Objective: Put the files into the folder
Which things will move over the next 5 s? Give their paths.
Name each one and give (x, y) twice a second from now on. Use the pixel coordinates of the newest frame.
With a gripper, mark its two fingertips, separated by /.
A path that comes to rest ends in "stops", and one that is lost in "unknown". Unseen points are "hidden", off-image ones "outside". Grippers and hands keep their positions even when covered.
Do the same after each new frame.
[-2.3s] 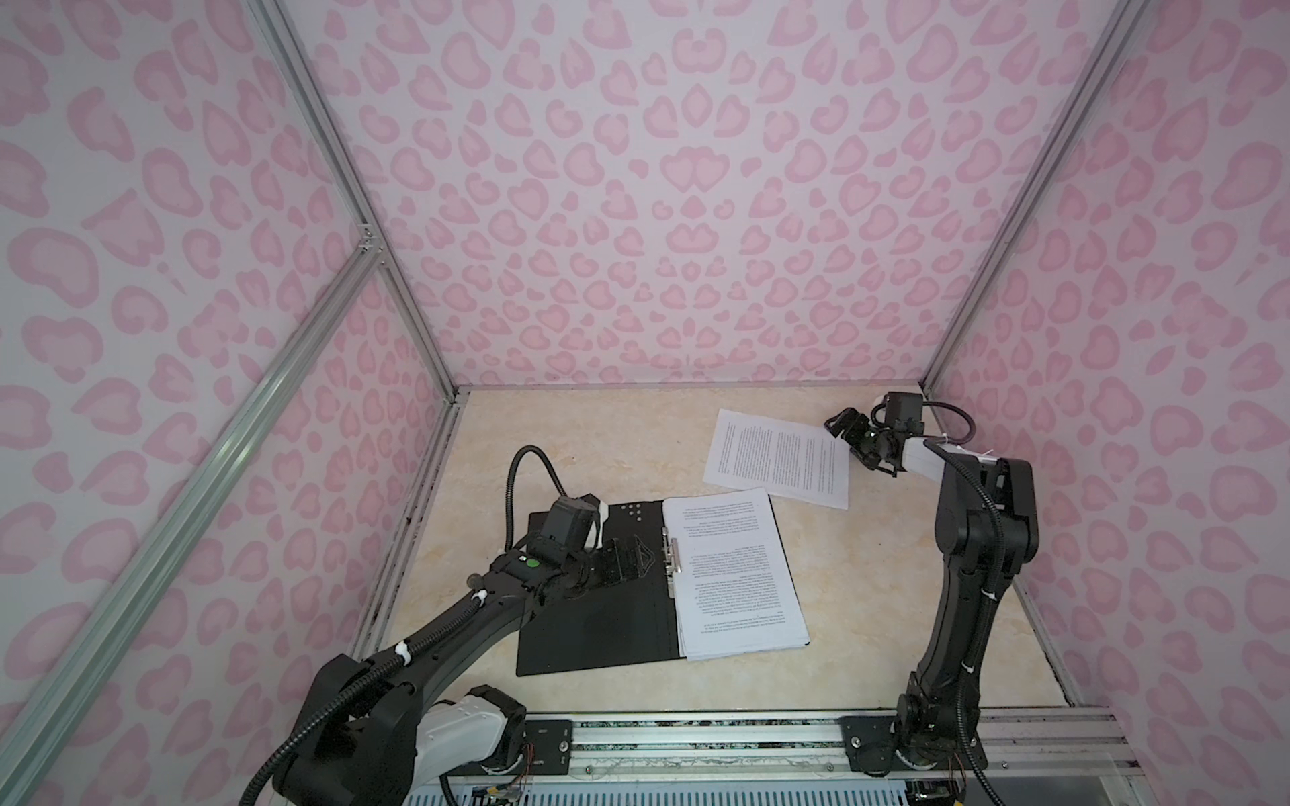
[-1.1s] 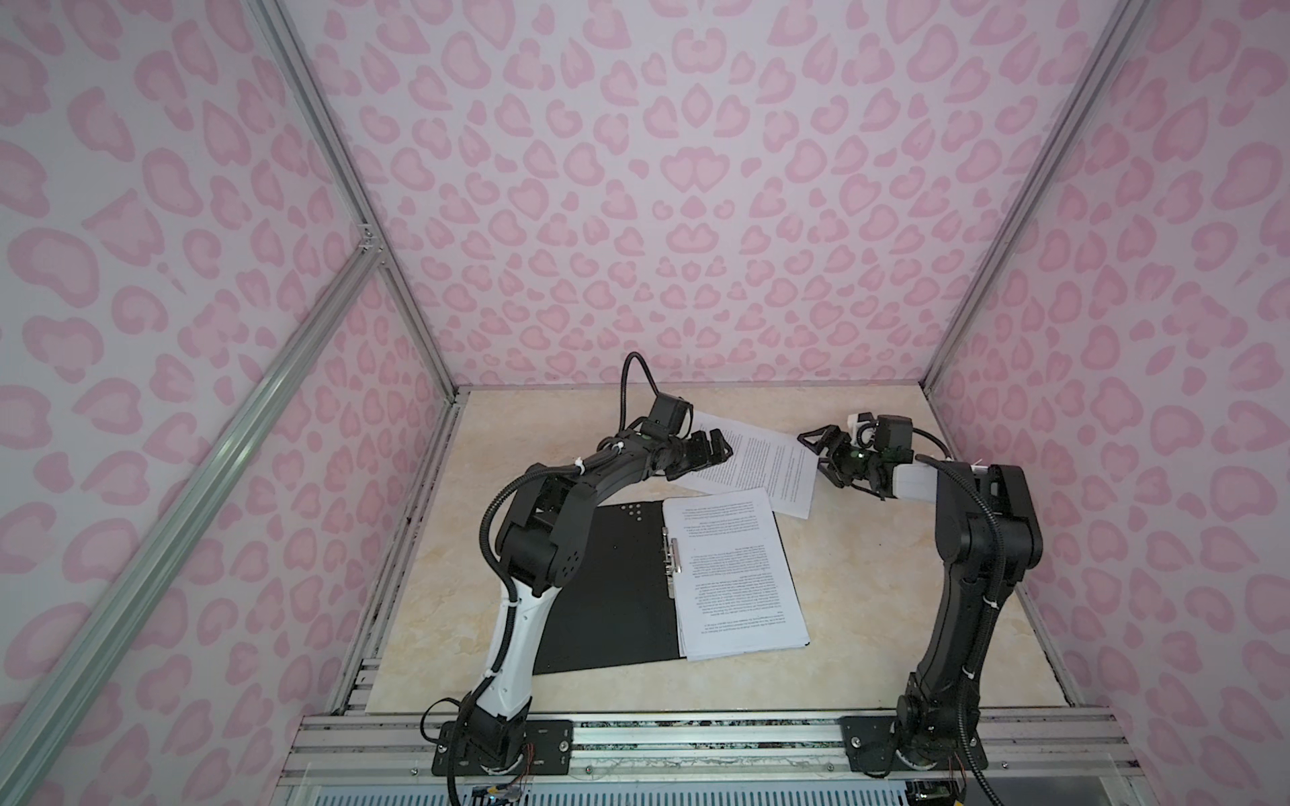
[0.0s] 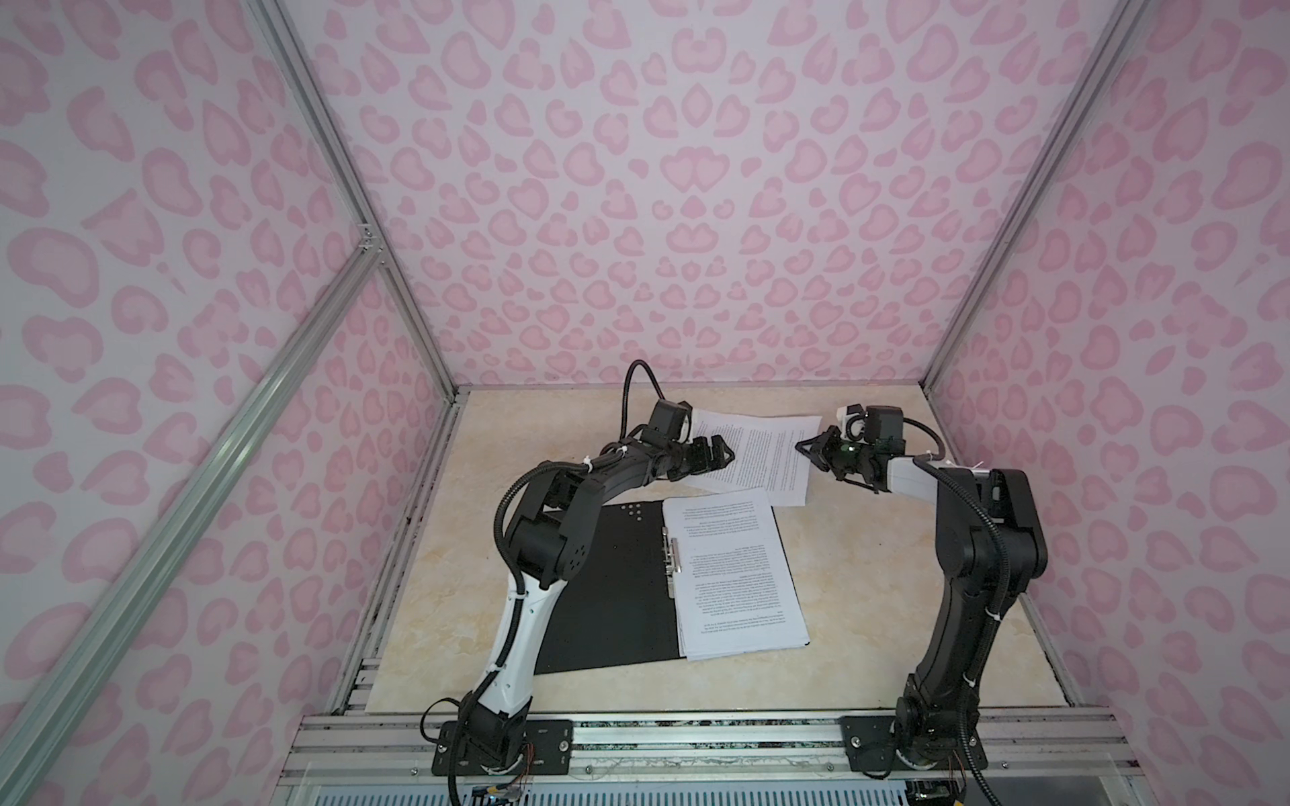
white printed sheet: (748, 457) (760, 446) (772, 435) (783, 428) (747, 453) (743, 500) (770, 550) (770, 554) (770, 554) (765, 559) (755, 567)
robot's left gripper: (701, 464)/(735, 455) (681, 426)/(719, 437) (622, 394)/(670, 402) (585, 505)/(633, 514) (584, 523)/(632, 535) (587, 524)/(634, 537) (599, 531)/(643, 543) (656, 550)/(700, 569) (675, 558)/(721, 570) (602, 563)/(645, 559) (599, 564)/(641, 560)
robot's right gripper: (797, 445)/(797, 446) (799, 447)/(799, 447) (815, 422)/(816, 423) (792, 406)/(792, 407) (751, 420)/(752, 420) (791, 524)/(792, 525) (812, 556)/(830, 576) (865, 526)/(898, 565) (797, 498)/(828, 512) (780, 505)/(806, 515) (786, 525)/(796, 531)

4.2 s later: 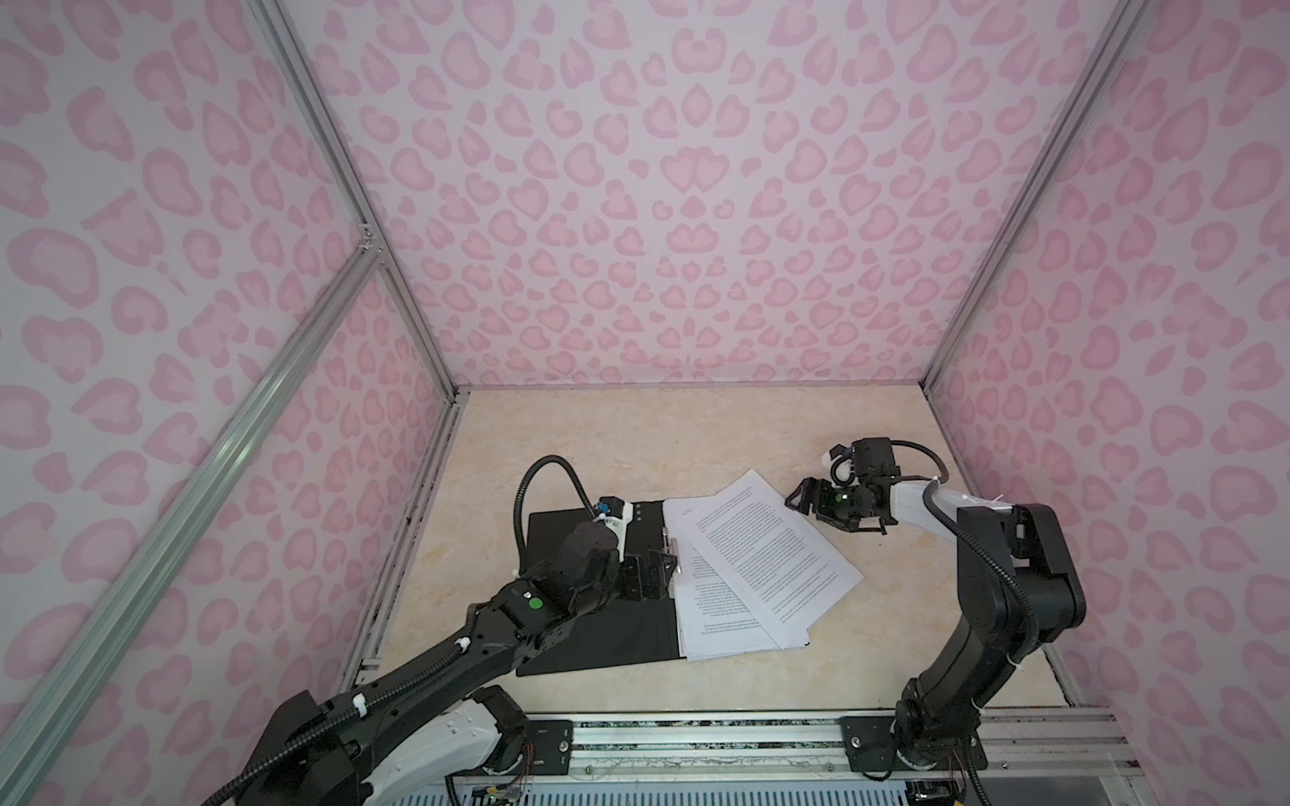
white printed sheet: (770, 554) (761, 562) (752, 570) (748, 570) (742, 572) (738, 570) (735, 571) (734, 572) (735, 571) (744, 565) (752, 559)
robot's left gripper: (631, 558)/(676, 560) (598, 563)/(641, 559) (598, 564)/(640, 559) (595, 561)/(638, 557) (590, 563)/(633, 559) (589, 561)/(633, 558) (589, 560)/(633, 557) (574, 566)/(620, 554) (507, 587)/(544, 548) (510, 595)/(544, 556) (541, 584)/(577, 550)
robot's right gripper: (786, 503)/(815, 515) (781, 514)/(802, 523) (789, 534)/(794, 537) (786, 535)/(786, 536) (783, 542)/(783, 543) (781, 542)/(781, 543) (776, 545)/(776, 546) (770, 545)/(775, 549) (776, 531)/(805, 551) (761, 534)/(789, 552) (772, 514)/(796, 536)

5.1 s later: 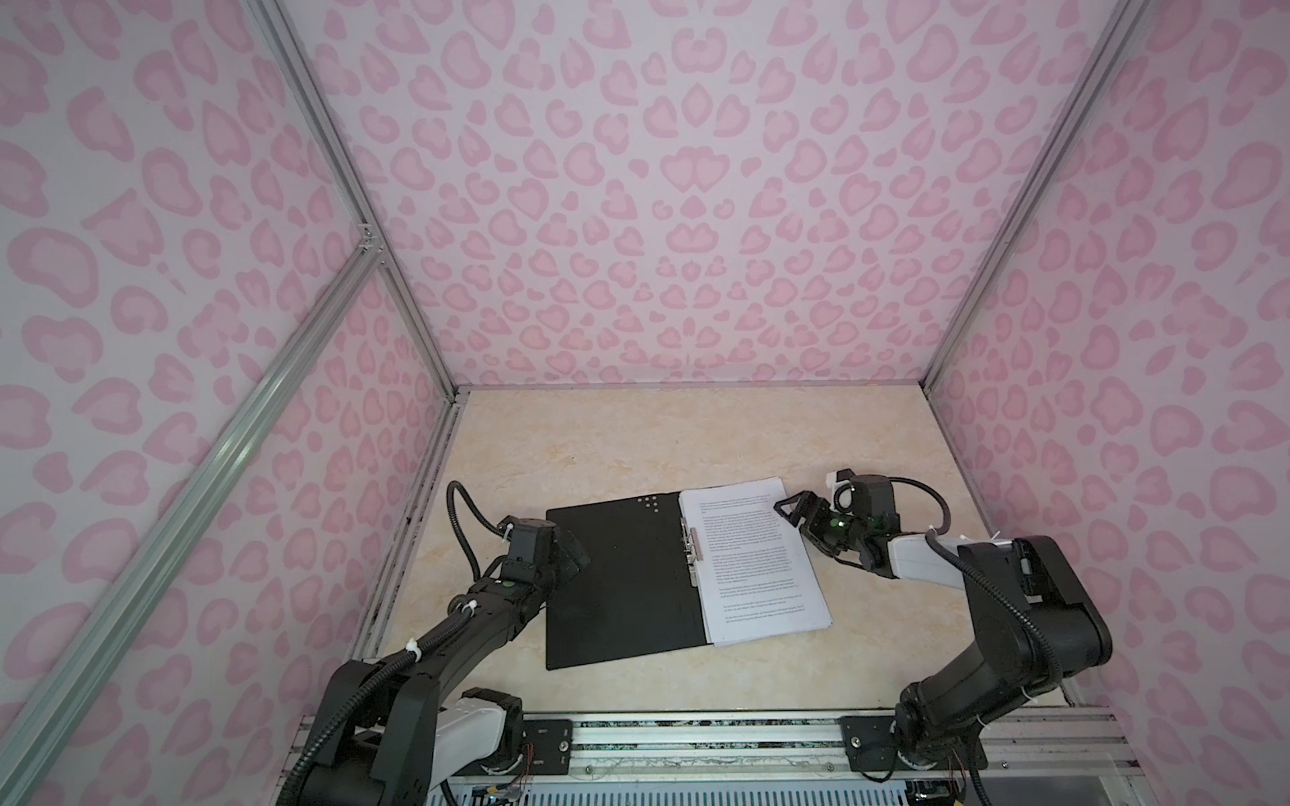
white printed sheet: (754, 558) (772, 551) (790, 544) stops
red folder with black interior: (681, 570) (700, 563) (720, 556) stops
robot's left gripper: (549, 582)/(585, 550) (578, 578)/(613, 545) (619, 544)/(660, 526) (681, 515)/(714, 504) (702, 513)/(733, 499) (708, 505)/(736, 487) (685, 499)/(712, 479) (667, 515)/(695, 495) (664, 517)/(692, 496) (662, 517)/(690, 497) (671, 527)/(703, 511)
robot's right gripper: (775, 507)/(798, 529) (817, 483)/(842, 509) (744, 495)/(758, 499) (727, 505)/(728, 506) (728, 514)/(729, 515) (727, 513)/(728, 513) (719, 496)/(731, 501) (707, 496)/(724, 502) (701, 500)/(717, 507) (701, 501)/(714, 507) (726, 515)/(741, 522)

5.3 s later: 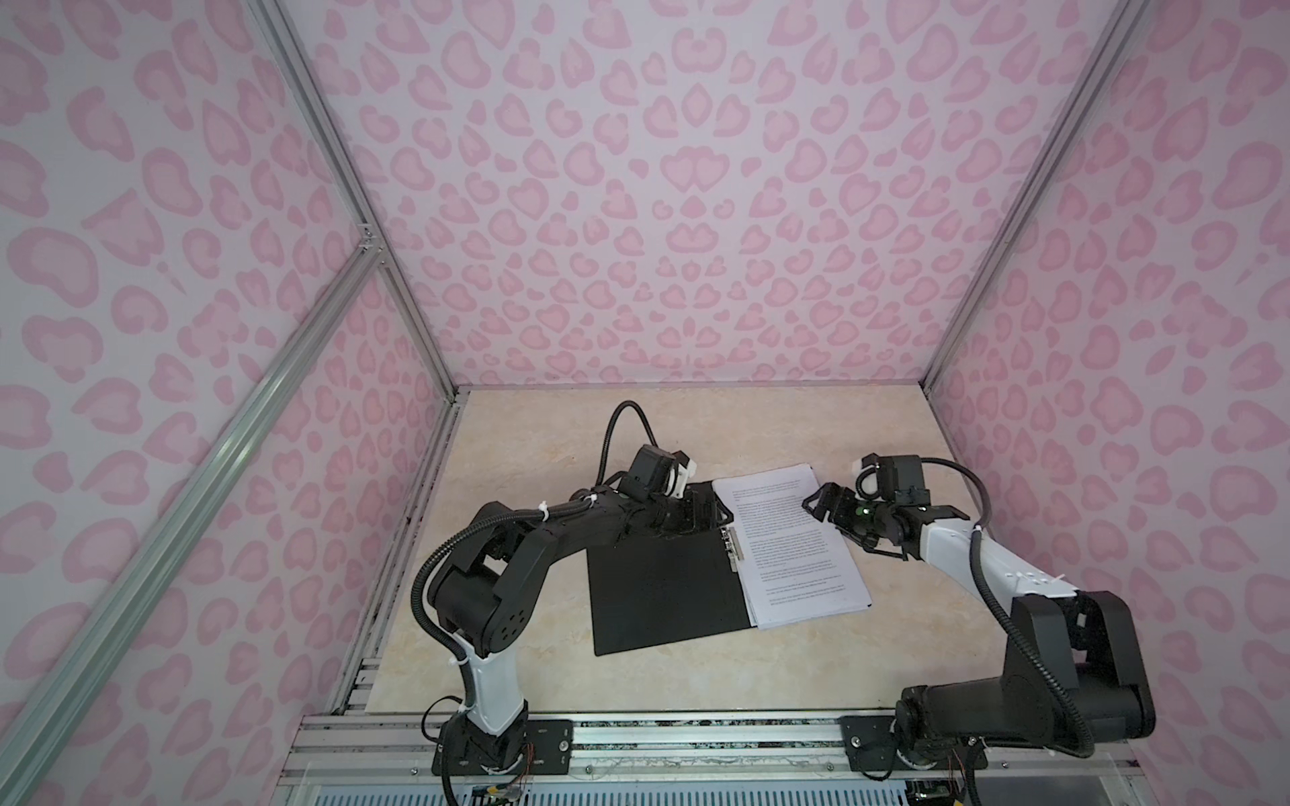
robot's left gripper: (697, 525)/(733, 517) (700, 533)/(736, 523) (705, 532)/(739, 520) (706, 531)/(739, 519) (700, 534)/(733, 520) (699, 534)/(732, 519) (682, 523)/(715, 505) (642, 547)/(675, 525) (639, 547)/(671, 524) (639, 547)/(671, 524) (658, 535)/(694, 519)
robot's right gripper: (803, 504)/(835, 524) (827, 526)/(861, 552) (822, 533)/(853, 563) (818, 537)/(851, 569) (813, 543)/(852, 573) (814, 542)/(855, 572) (764, 508)/(793, 518) (734, 529)/(751, 536) (726, 525)/(735, 532) (720, 531)/(723, 533) (725, 543)/(726, 543)

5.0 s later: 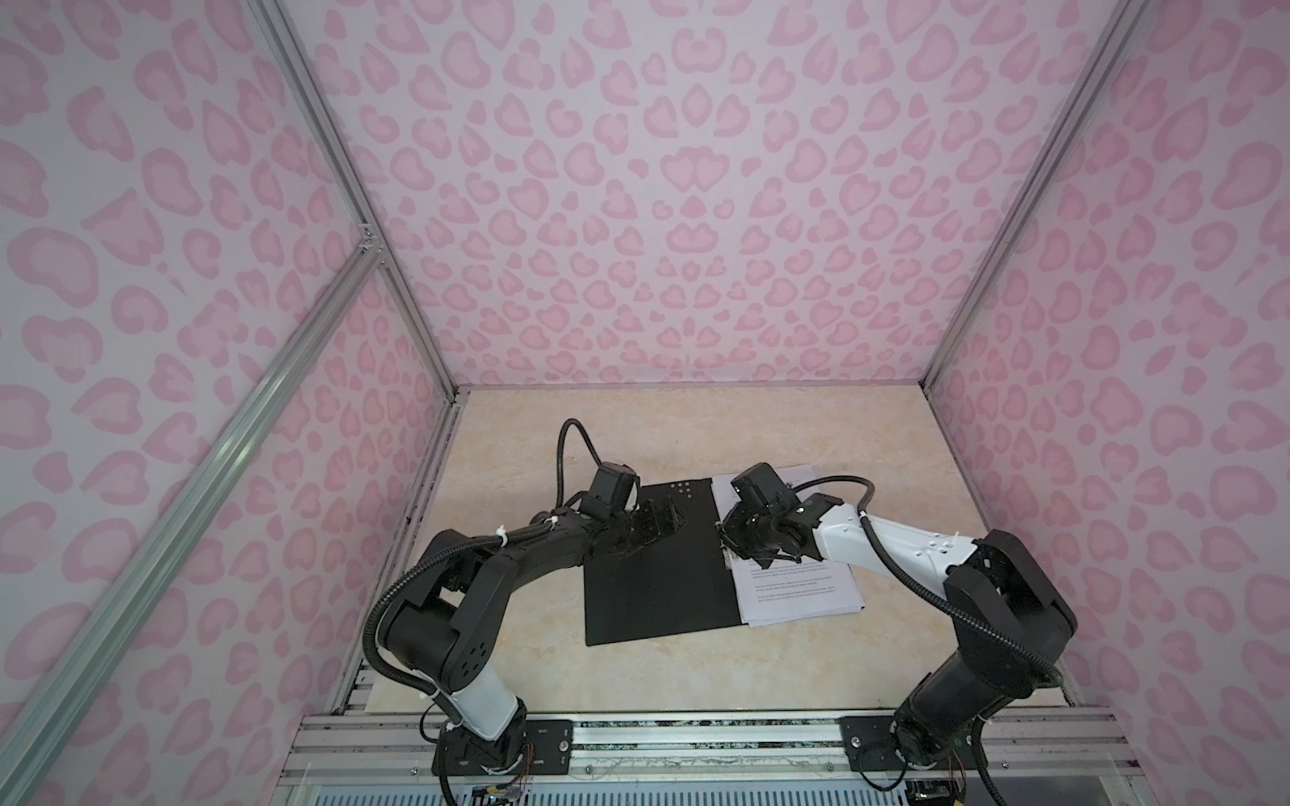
robot's left gripper: (652, 537)/(689, 519) (700, 529)/(717, 525) (711, 530)/(722, 528) (716, 526)/(719, 525) (719, 525)/(720, 525) (716, 525)/(717, 525) (710, 519)/(711, 519) (709, 519)/(710, 519) (709, 518)/(710, 518) (708, 520)/(709, 520) (714, 507)/(717, 506)
robot's right gripper: (725, 541)/(725, 542) (726, 558)/(727, 558) (723, 562)/(724, 563) (723, 563)/(724, 563) (729, 565)/(730, 566) (726, 568)/(726, 568) (712, 560)/(712, 561) (707, 553)/(713, 557) (711, 553)/(721, 562) (728, 545)/(742, 556) (747, 543)/(765, 556)

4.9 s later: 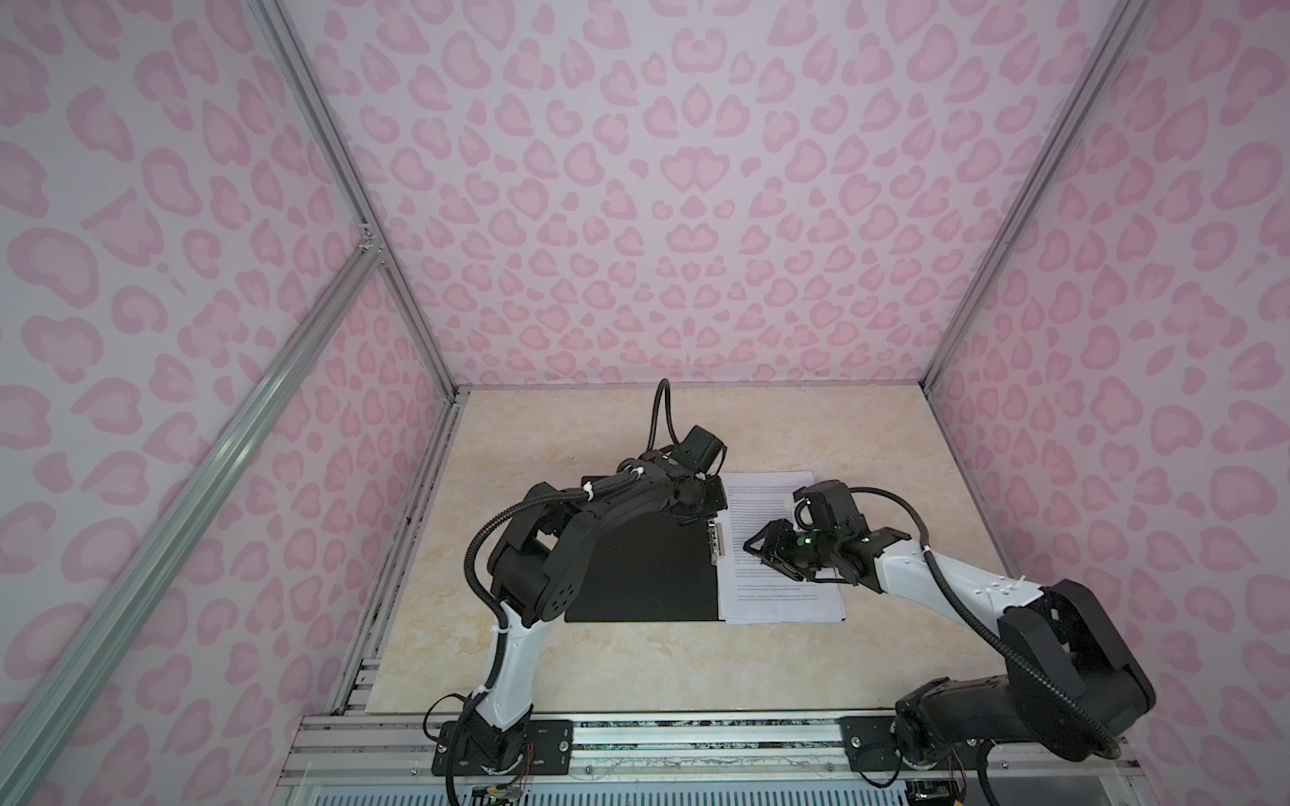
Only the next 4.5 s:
white printed sheet: (774, 546) (774, 546) (774, 546) (775, 545) (771, 538) (738, 536) hidden hidden hidden hidden
red folder with black interior: (701, 548) (701, 548) (701, 548) (703, 547) (705, 534) (724, 526) (730, 536) (730, 536) (709, 540) (701, 542)
robot's left gripper: (714, 510)/(716, 510) (641, 491)/(689, 483) (544, 561)/(585, 538) (567, 549)/(601, 527) (577, 524)/(607, 500) (676, 499)/(707, 493) (720, 512)/(756, 508) (659, 534)/(699, 528) (648, 556)/(689, 550) (600, 511)/(645, 499)
robot's right gripper: (745, 546)/(761, 558) (803, 509)/(834, 537) (814, 525)/(846, 548) (807, 528)/(834, 549) (799, 520)/(826, 538) (773, 519)/(797, 539) (808, 500)/(829, 526) (772, 529)/(798, 548) (737, 527)/(765, 541) (769, 480)/(808, 498)

